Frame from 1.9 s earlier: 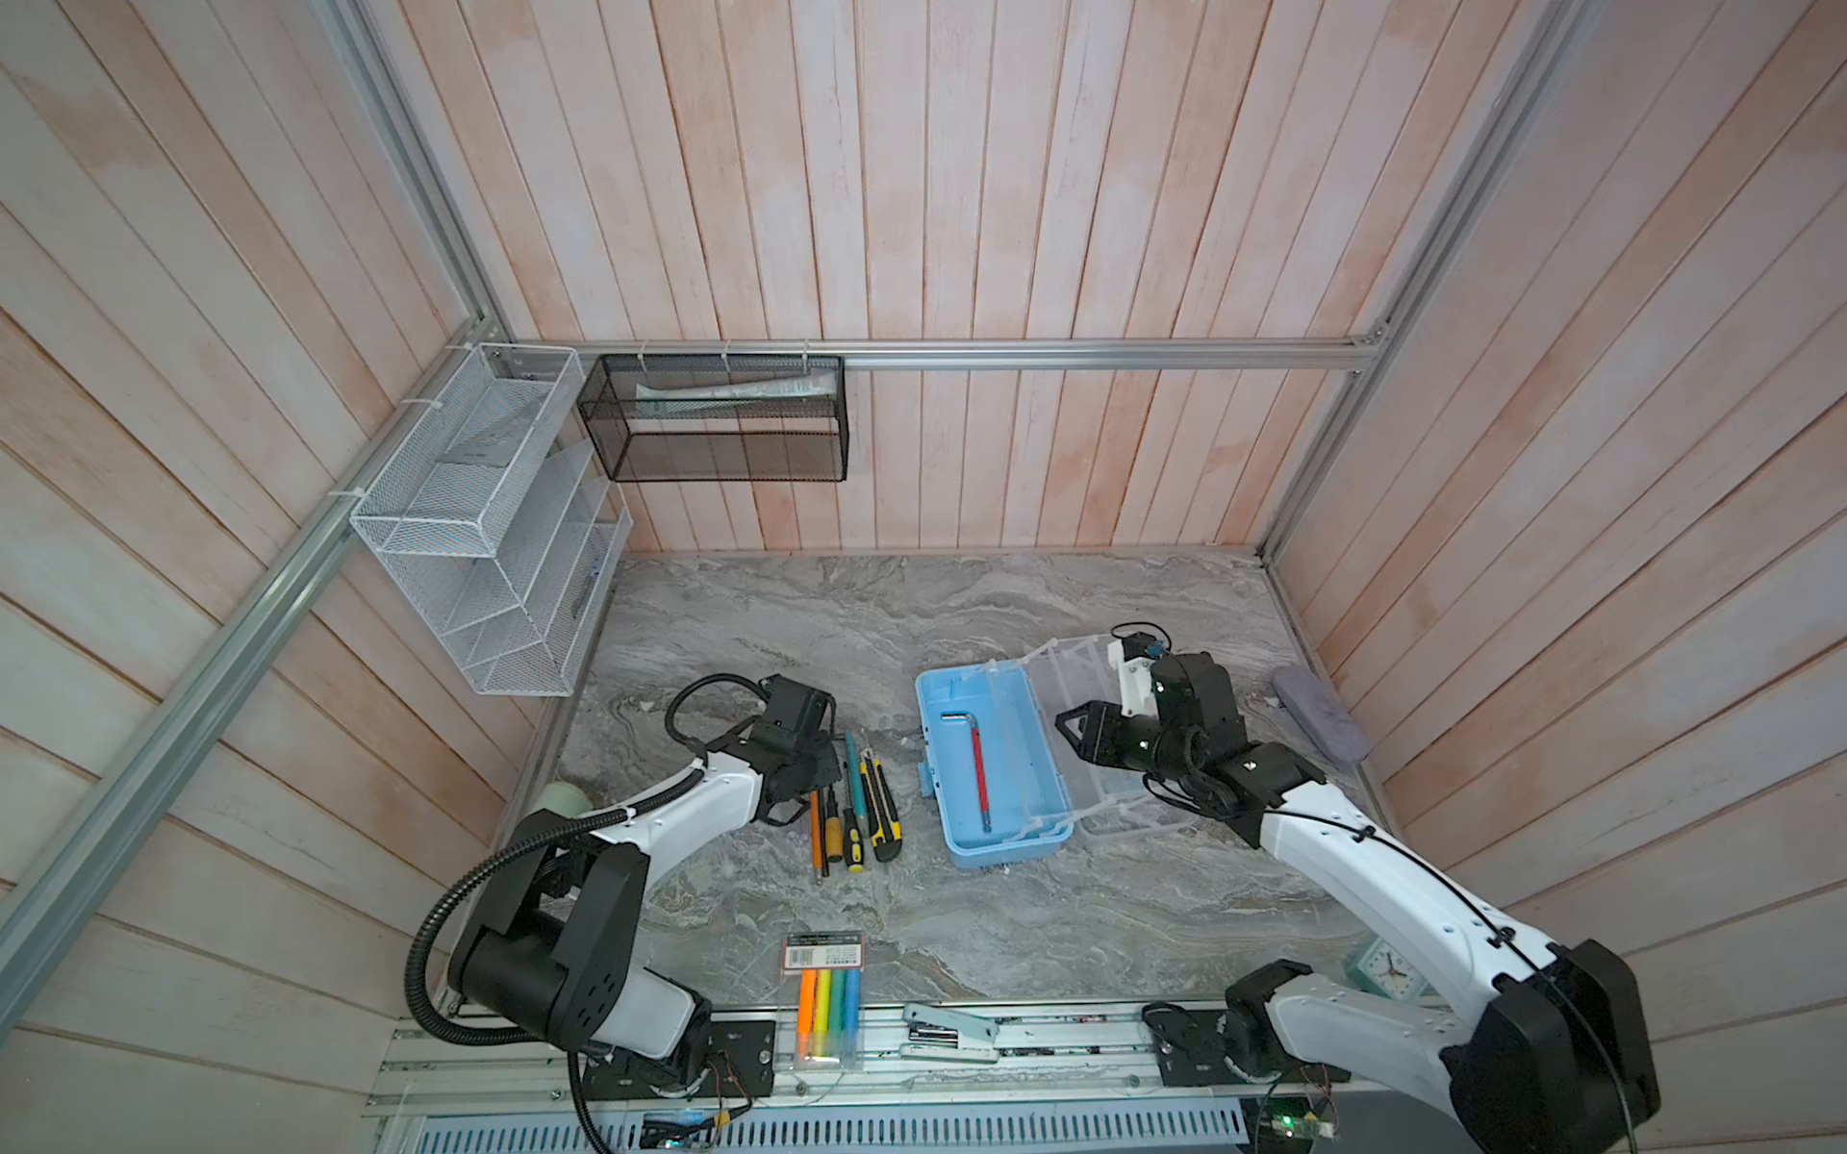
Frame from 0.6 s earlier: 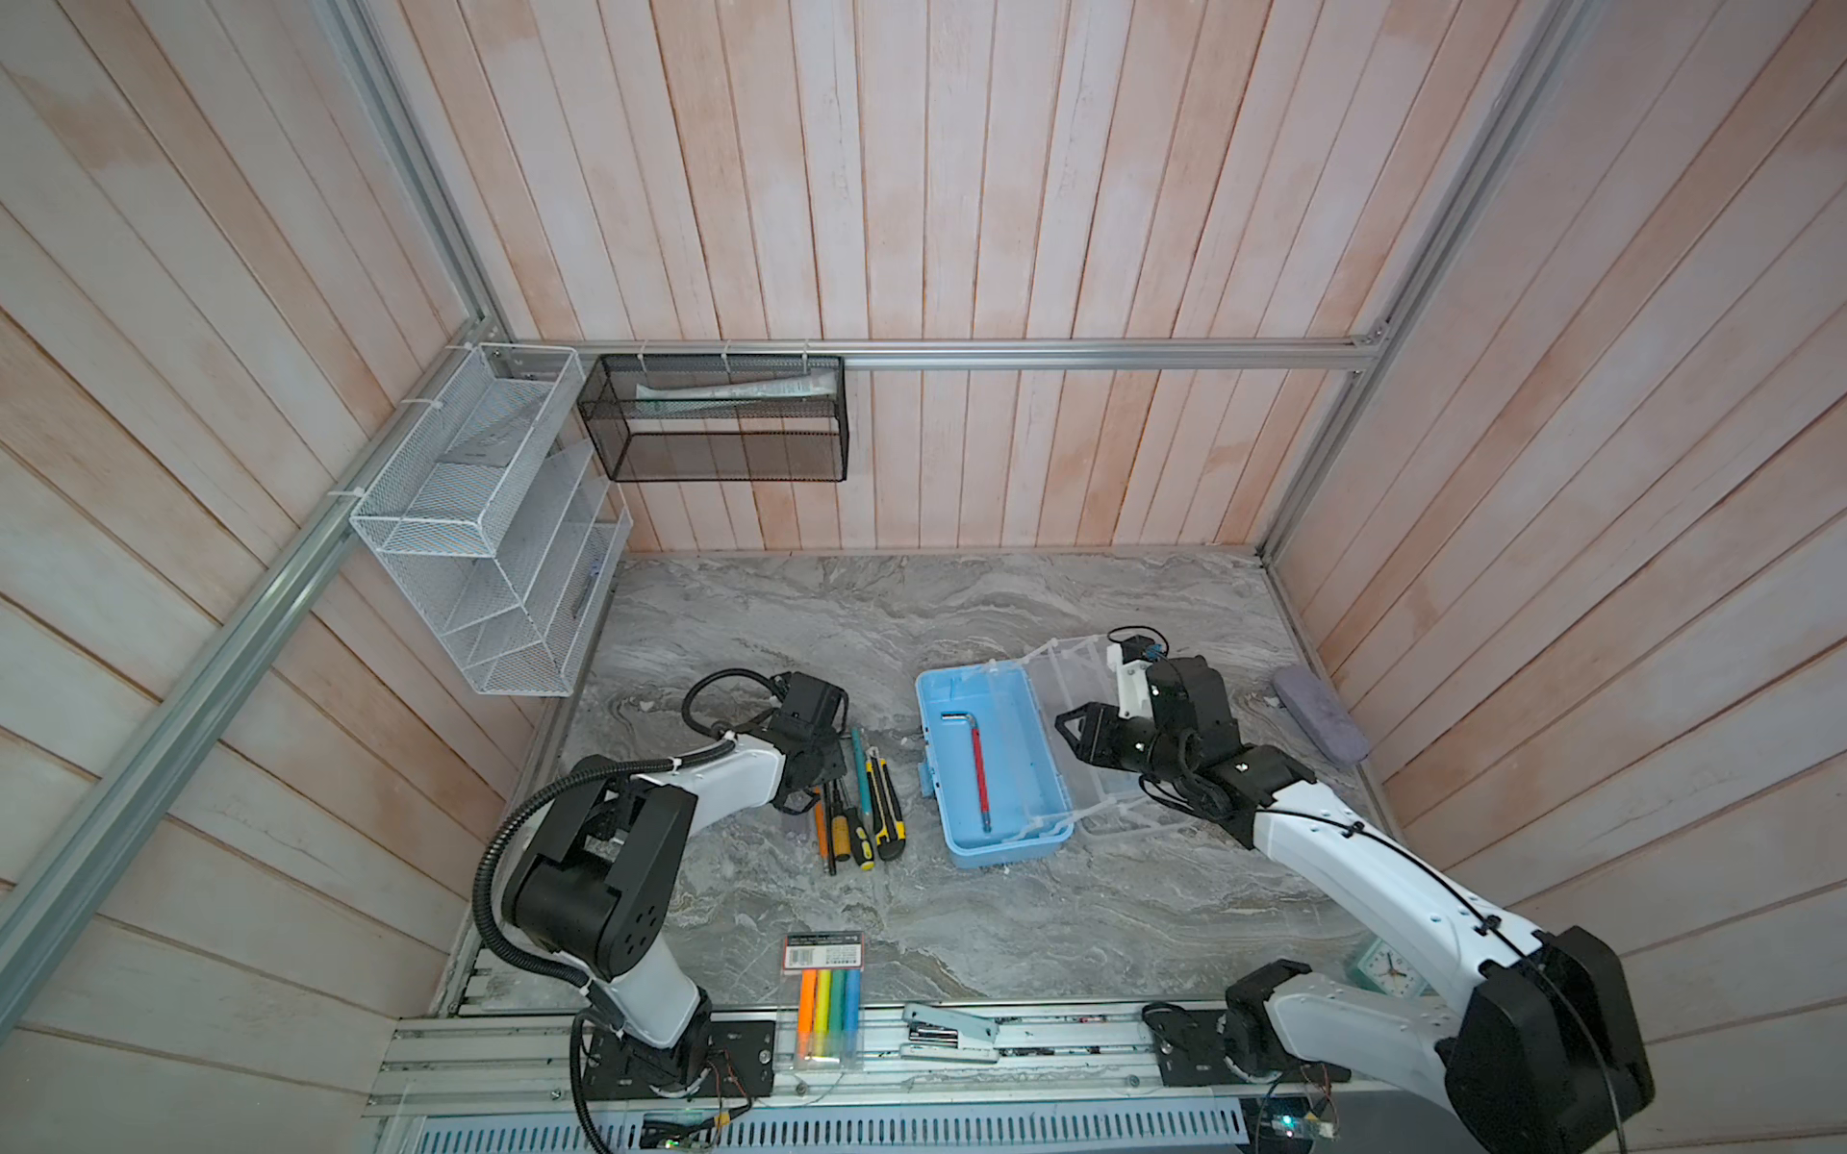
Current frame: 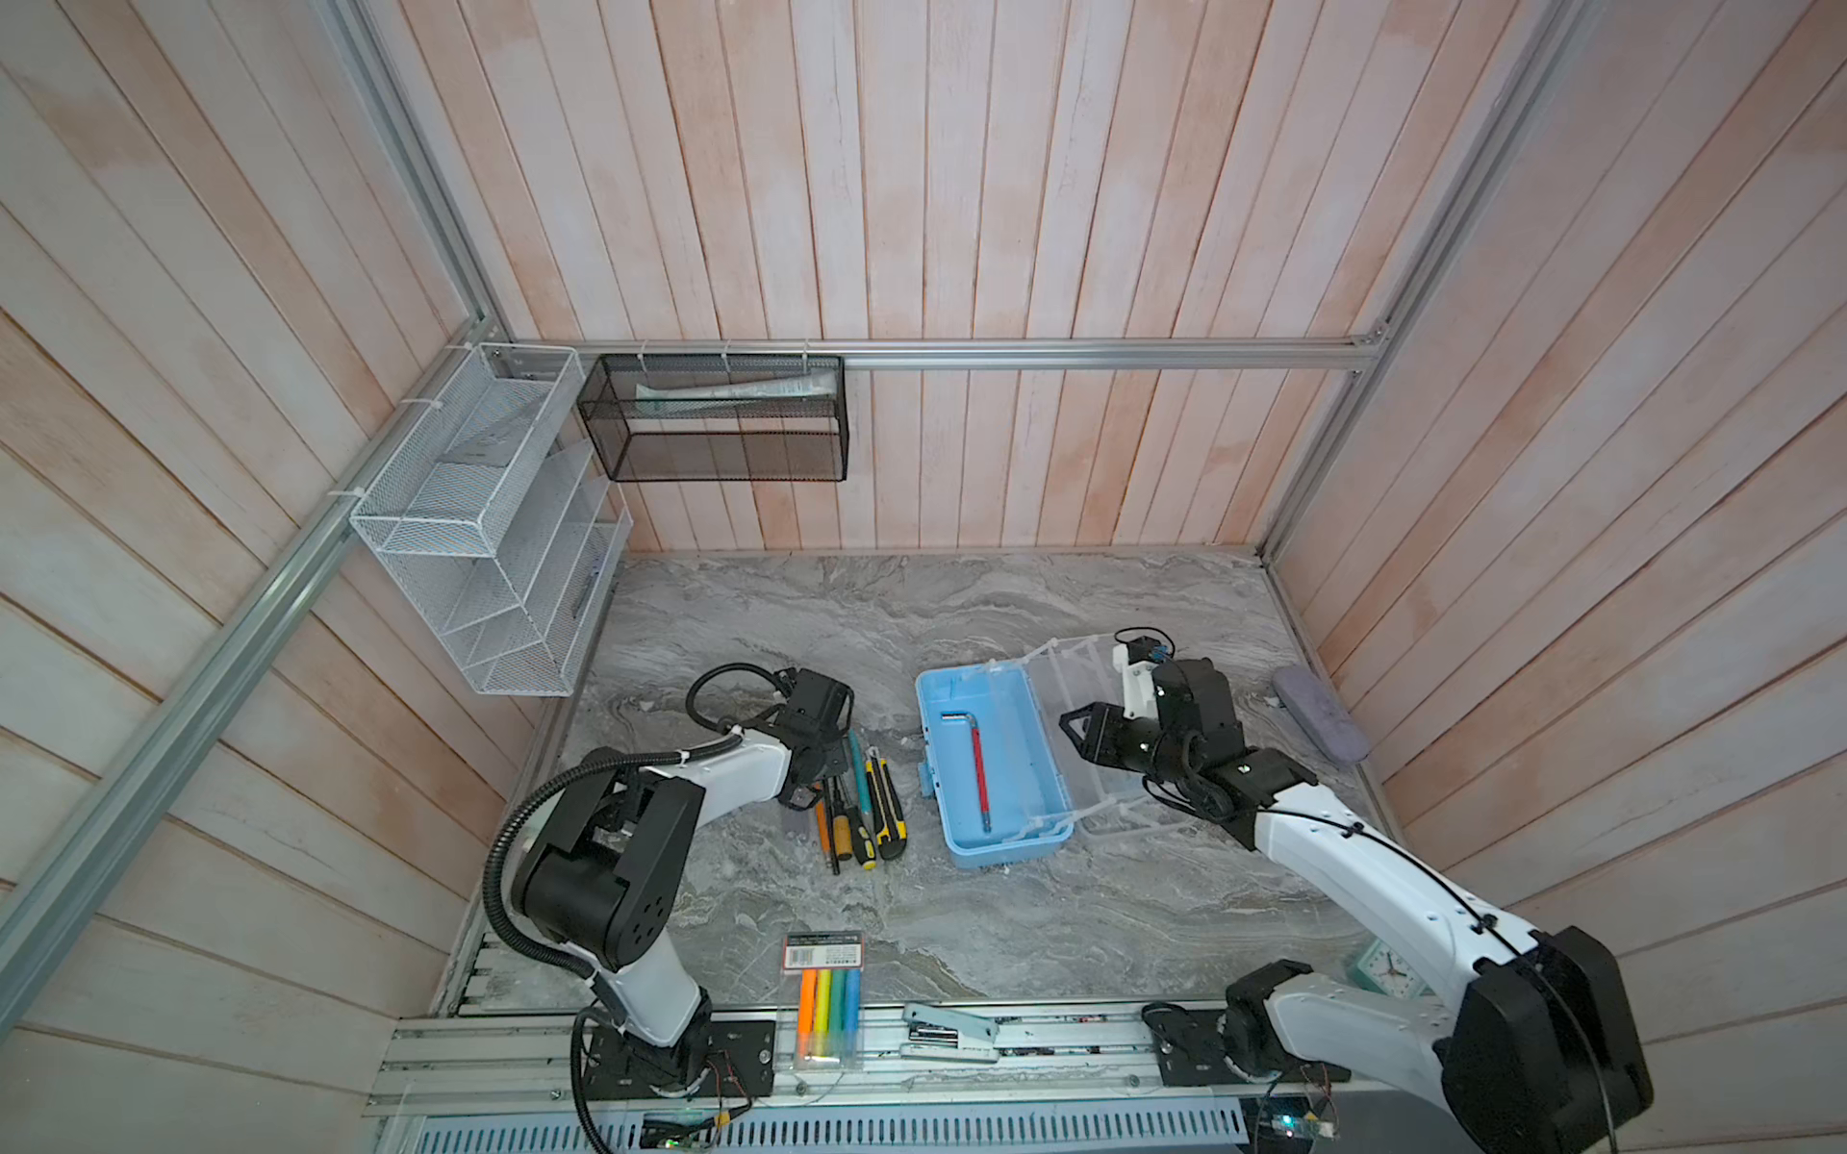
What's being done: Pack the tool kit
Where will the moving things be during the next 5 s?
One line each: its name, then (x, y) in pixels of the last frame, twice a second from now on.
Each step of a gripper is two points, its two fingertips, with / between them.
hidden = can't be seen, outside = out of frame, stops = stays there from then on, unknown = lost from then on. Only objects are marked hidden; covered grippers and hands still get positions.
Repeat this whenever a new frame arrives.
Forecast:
orange hex key: (825, 819) (846, 779) (941, 756) (972, 773) stops
robot's left gripper: (809, 759)/(815, 758) (833, 717)/(839, 716) (930, 684)/(935, 683) (971, 713)/(976, 711) (963, 730)/(977, 725) (924, 700)/(946, 695) (809, 759)/(825, 753) (813, 775)/(825, 772) (817, 772)/(828, 770) (820, 771)/(823, 770) (815, 747)/(819, 746)

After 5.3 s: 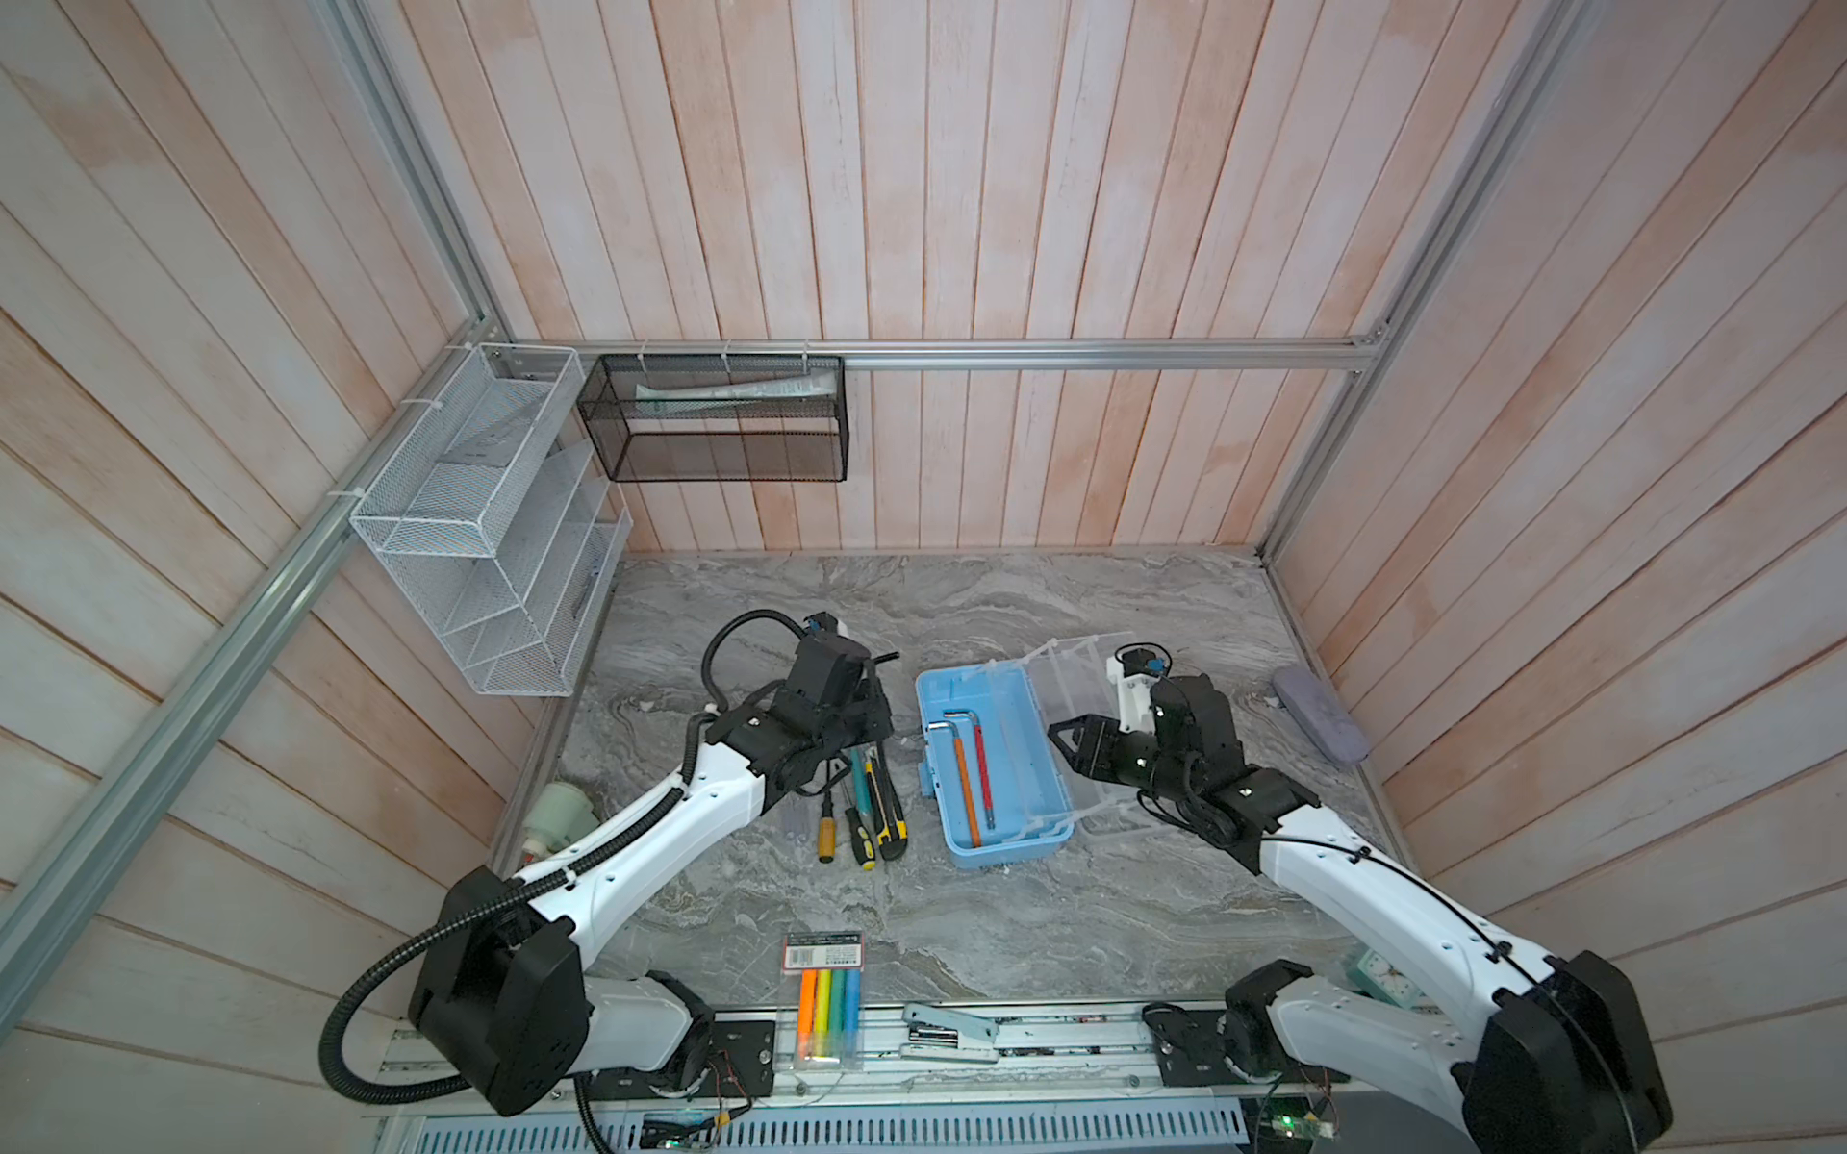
black hex key: (869, 733) (929, 747) (953, 771) stops
teal utility knife: (860, 785) (860, 785) (860, 785) (860, 785) (860, 785) (860, 785) (860, 785) (860, 785) (915, 734) (993, 710) (1045, 718)
robot's left gripper: (872, 702)/(876, 701) (944, 711)/(947, 710) (949, 726)/(962, 722) (930, 709)/(953, 704) (843, 728)/(870, 720) (841, 754)/(866, 747) (849, 768)/(868, 763) (858, 769)/(865, 767) (874, 722)/(881, 720) (1012, 690)/(1018, 688) (1042, 711)/(1047, 708)
robot's right gripper: (1051, 729)/(1071, 734) (1060, 722)/(1080, 727) (1059, 723)/(1080, 728) (1061, 725)/(1087, 730) (1048, 733)/(1074, 735) (1043, 735)/(1070, 738) (1042, 733)/(1069, 737) (1043, 735)/(1070, 739) (1047, 731)/(1073, 736) (1076, 711)/(1101, 717) (1084, 710)/(1109, 717)

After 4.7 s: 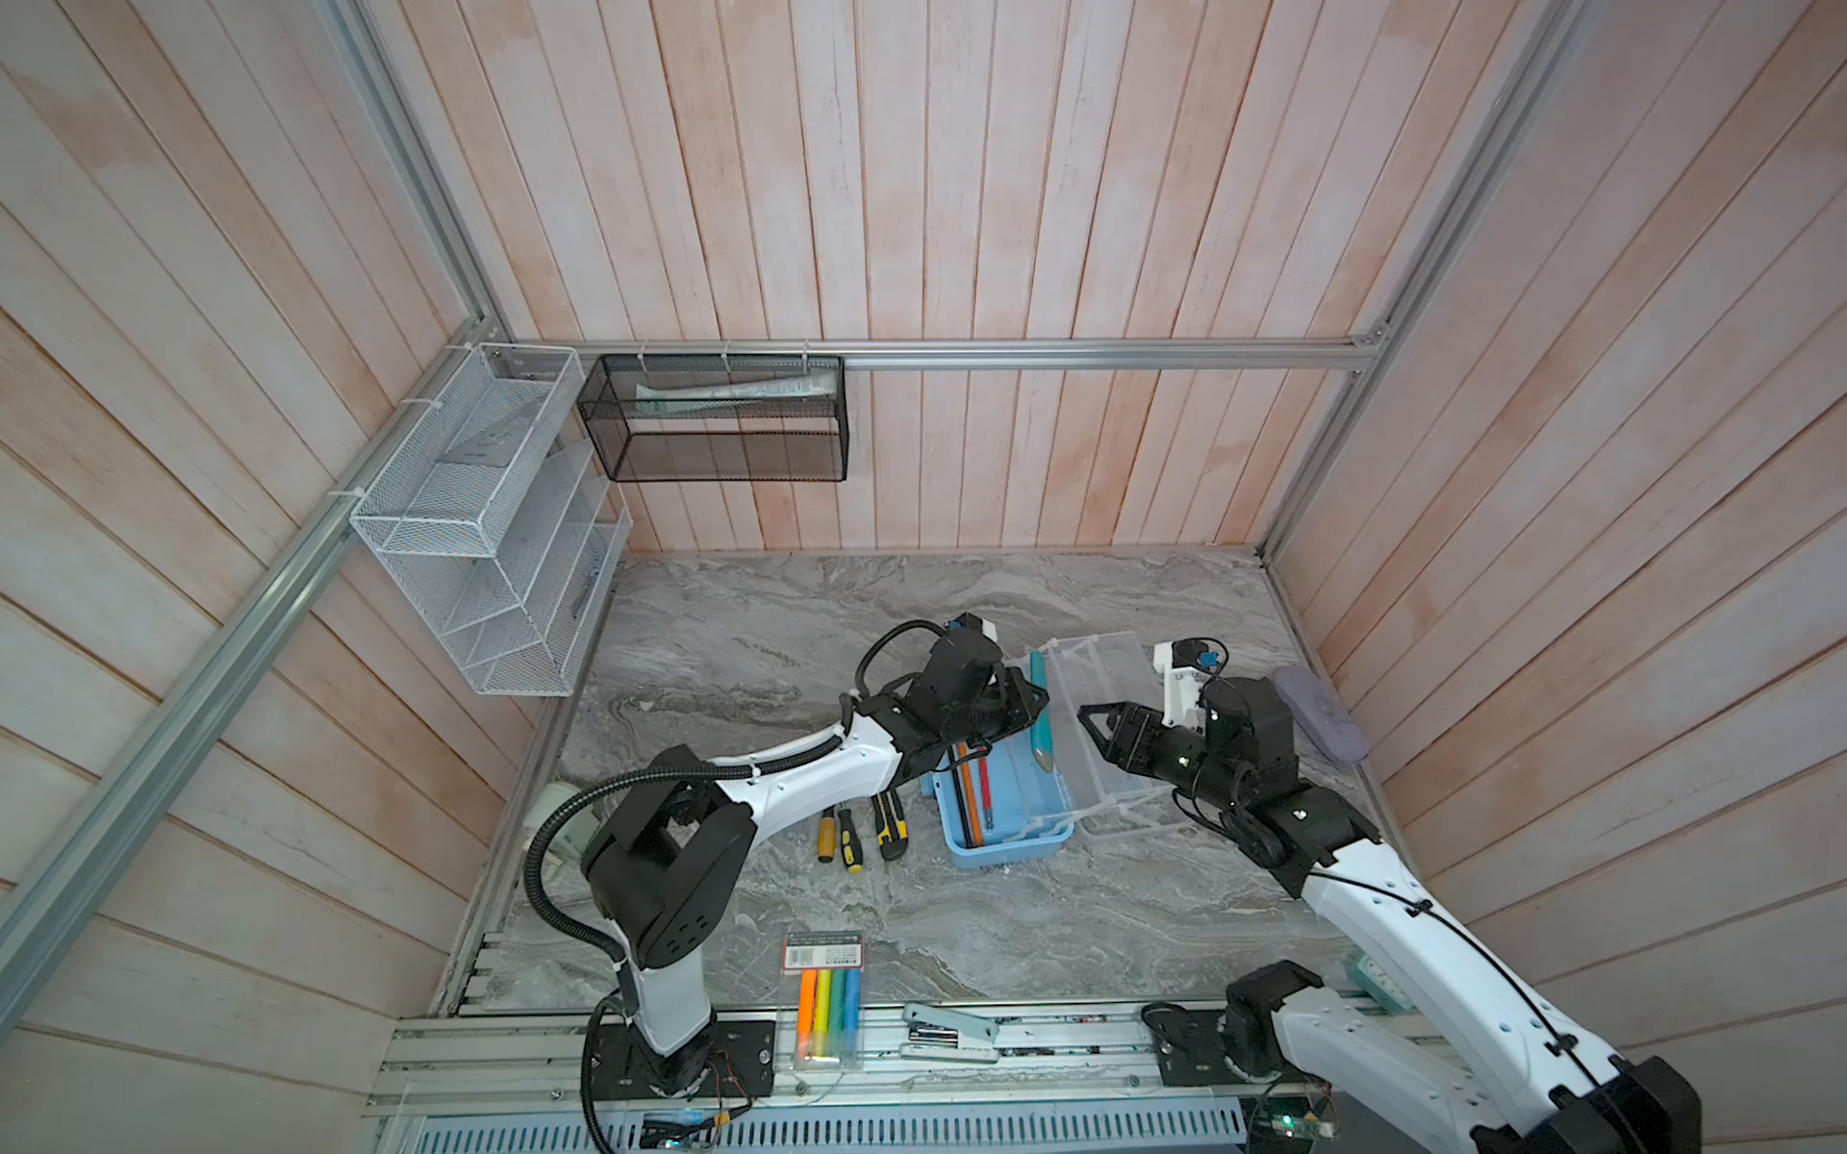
robot's left gripper: (1038, 699)/(1044, 696) (1047, 717)/(1054, 712) (1035, 714)/(1058, 702) (927, 718)/(960, 712) (865, 784)/(904, 778) (870, 789)/(907, 782) (873, 792)/(909, 785) (874, 797)/(908, 790) (874, 794)/(904, 789) (875, 791)/(898, 787) (861, 780)/(883, 776)
robot's right gripper: (1083, 710)/(1107, 717) (1084, 710)/(1108, 717) (1084, 711)/(1108, 718) (1070, 722)/(1096, 728) (1052, 734)/(1084, 740) stops

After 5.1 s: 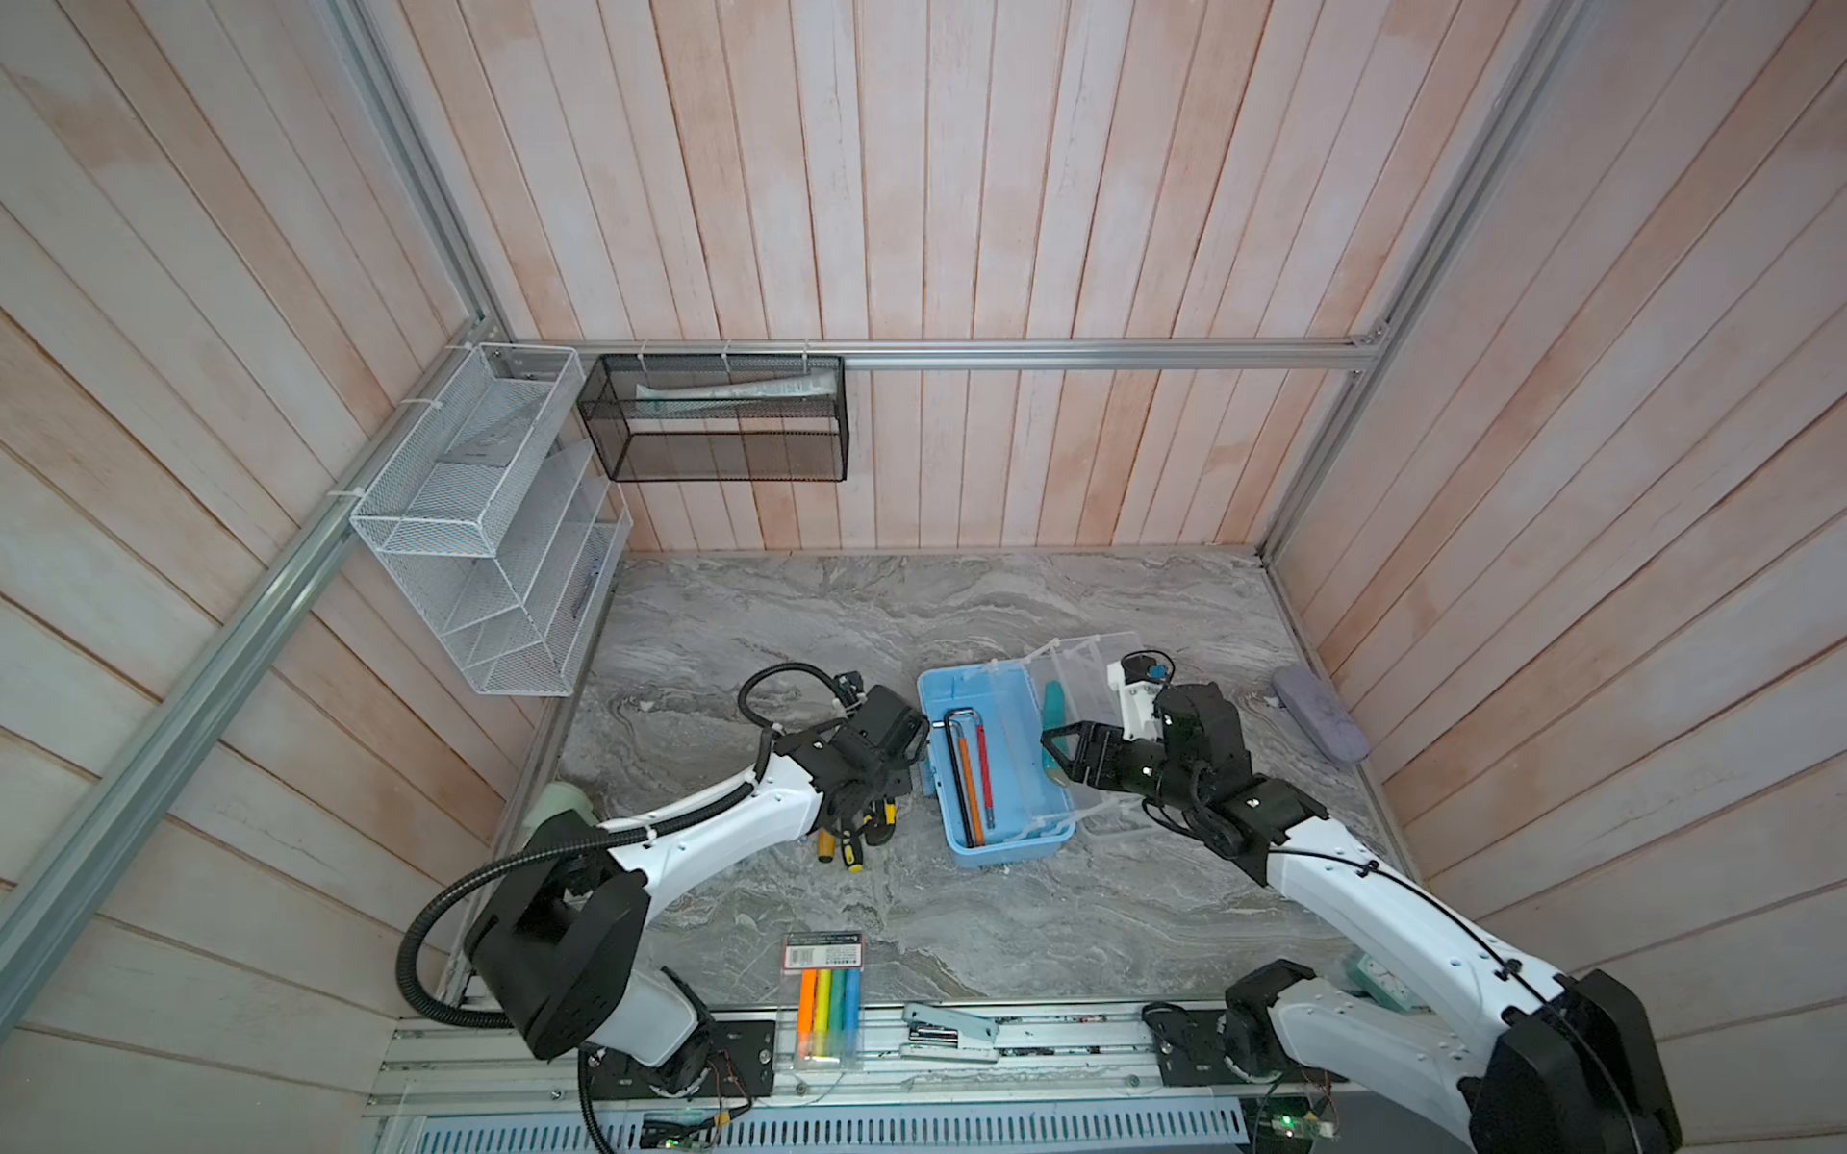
yellow and black utility knife: (877, 793) (996, 710) (1014, 717) (1033, 724) stops
robot's left gripper: (865, 769)/(888, 764) (985, 677)/(1008, 673) (1018, 688)/(1039, 685) (1022, 698)/(1053, 692) (993, 708)/(1032, 702) (869, 746)/(906, 739) (798, 798)/(827, 788) (810, 796)/(837, 787) (781, 787)/(805, 775) stops
robot's right gripper: (1046, 735)/(1078, 741) (1070, 725)/(1103, 733) (1081, 725)/(1115, 734) (1083, 724)/(1117, 733) (1084, 725)/(1116, 732) (1058, 734)/(1090, 735) (1030, 758)/(1063, 757) (972, 789)/(1008, 784) (853, 804)/(887, 795) (840, 811)/(864, 801) (836, 833)/(860, 822)

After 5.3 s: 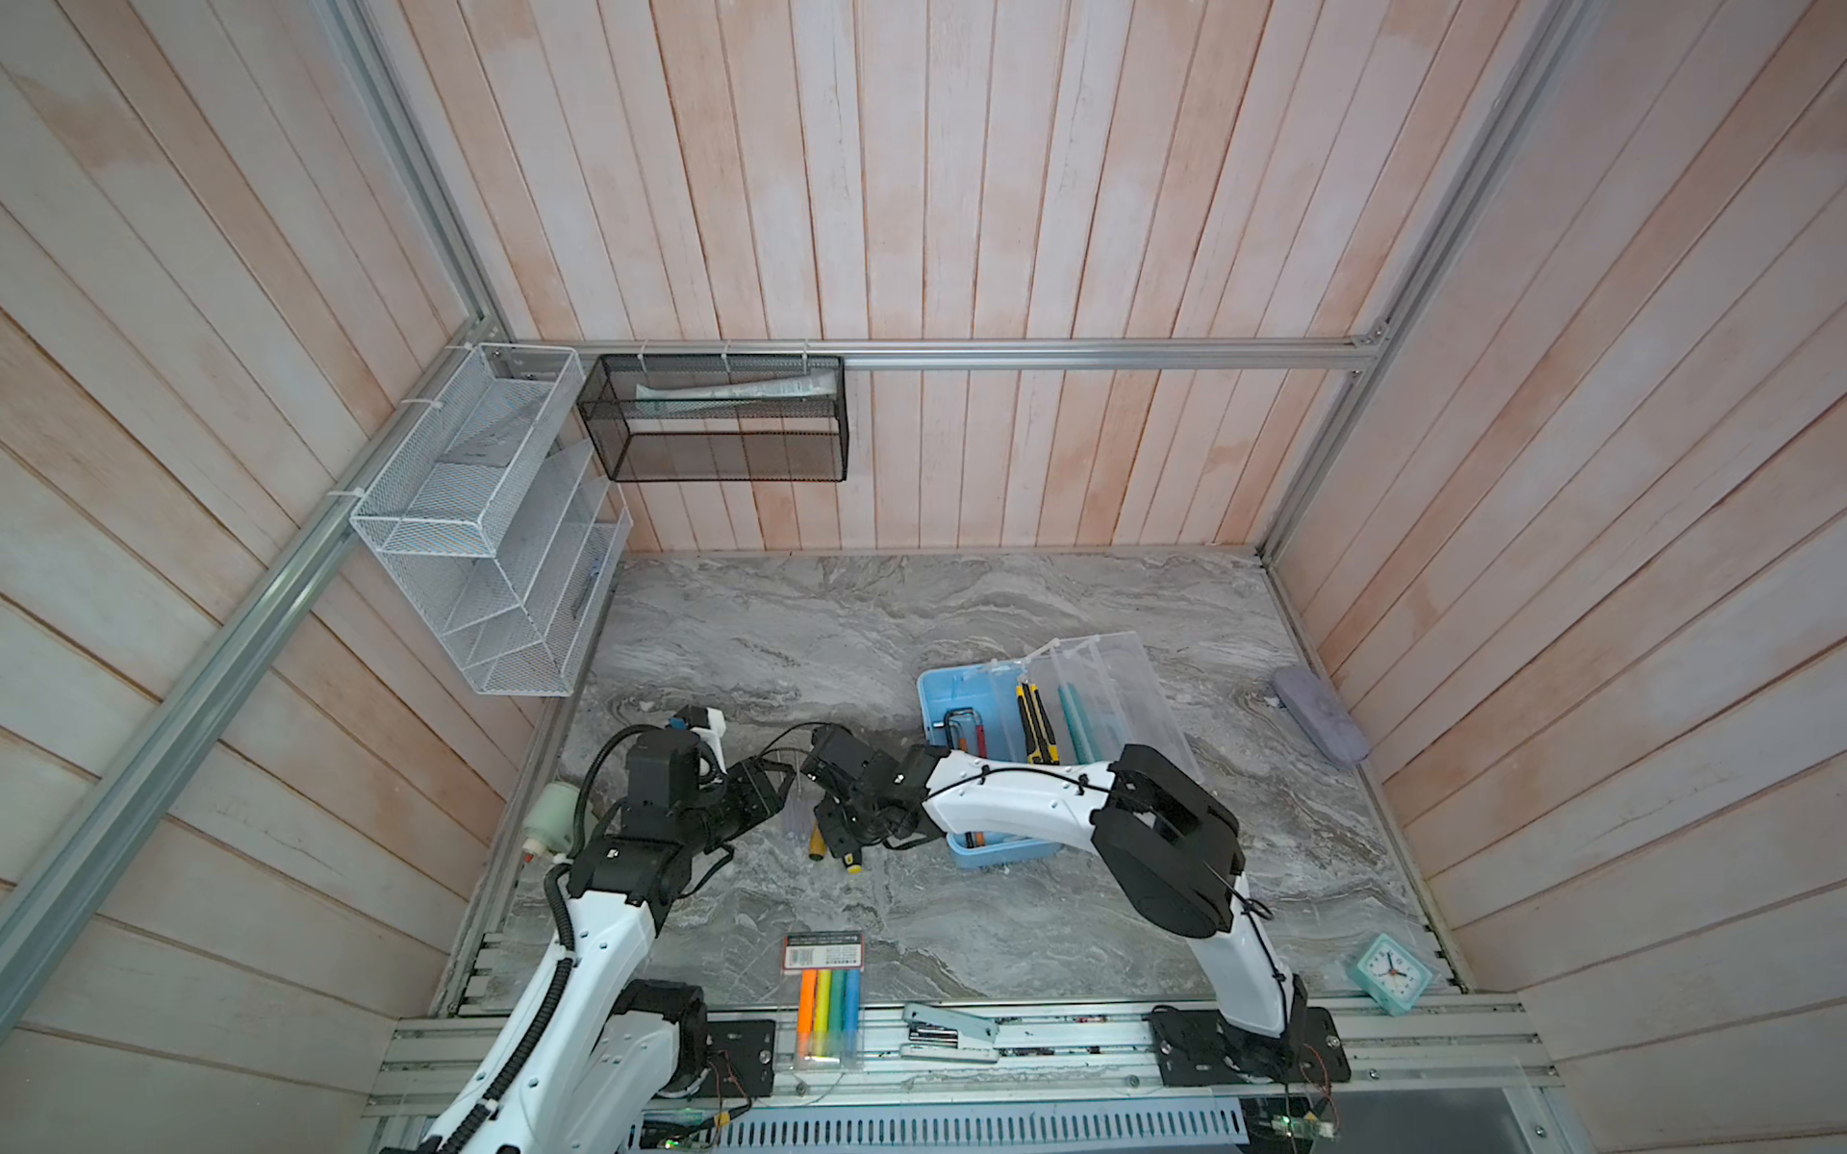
black-handled screwdriver: (846, 816) (846, 816) (849, 816) (869, 812) (948, 762) (1059, 692) (1099, 706) (1108, 721) hidden hidden (1111, 721)
robot's right gripper: (826, 831)/(849, 820) (834, 836)/(857, 825) (840, 837)/(859, 828) (851, 831)/(860, 826) (924, 777)/(934, 774) (1073, 664)/(1083, 663) (1102, 710)/(1112, 709) (1092, 727)/(1123, 722) (1019, 686)/(1045, 680) (974, 710)/(997, 704) (882, 785)/(906, 772)

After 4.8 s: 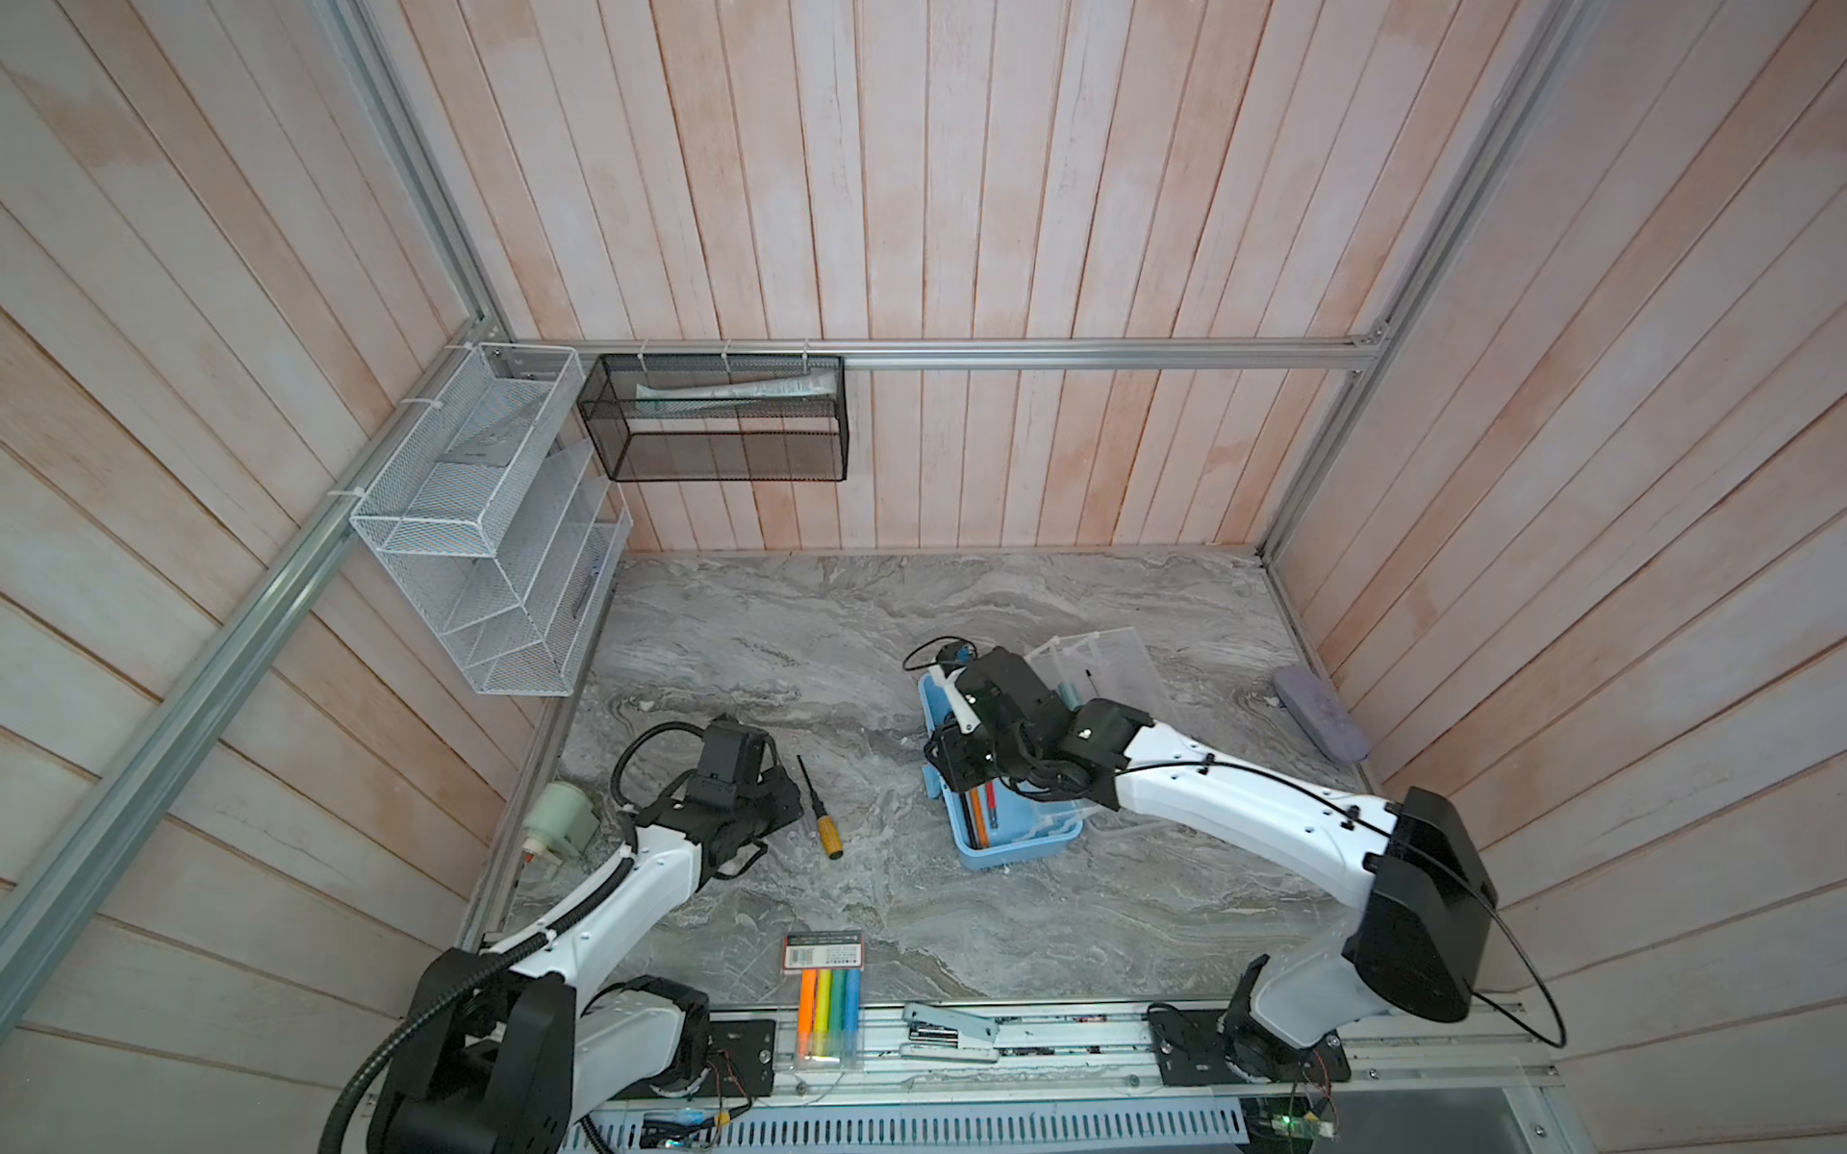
orange-handled screwdriver: (817, 805) (816, 805) (810, 808) (805, 811) (853, 780) (951, 724) (1125, 689) (1140, 704) hidden (1157, 704) (1157, 704)
robot's left gripper: (771, 805)/(796, 792) (755, 810)/(779, 793) (752, 812)/(775, 795) (751, 815)/(774, 798) (753, 816)/(775, 799) (751, 806)/(774, 789) (750, 805)/(774, 789) (751, 805)/(775, 789) (751, 805)/(775, 788) (745, 800)/(771, 783) (737, 792)/(758, 772)
robot's right gripper: (926, 752)/(949, 743) (828, 813)/(850, 798) (813, 836)/(832, 822) (817, 836)/(826, 830) (841, 826)/(849, 819) (960, 719)/(970, 715) (1130, 693)/(1142, 691) (1147, 722)/(1159, 720) (1133, 714)/(1160, 710) (953, 686)/(976, 679) (827, 772)/(848, 759)

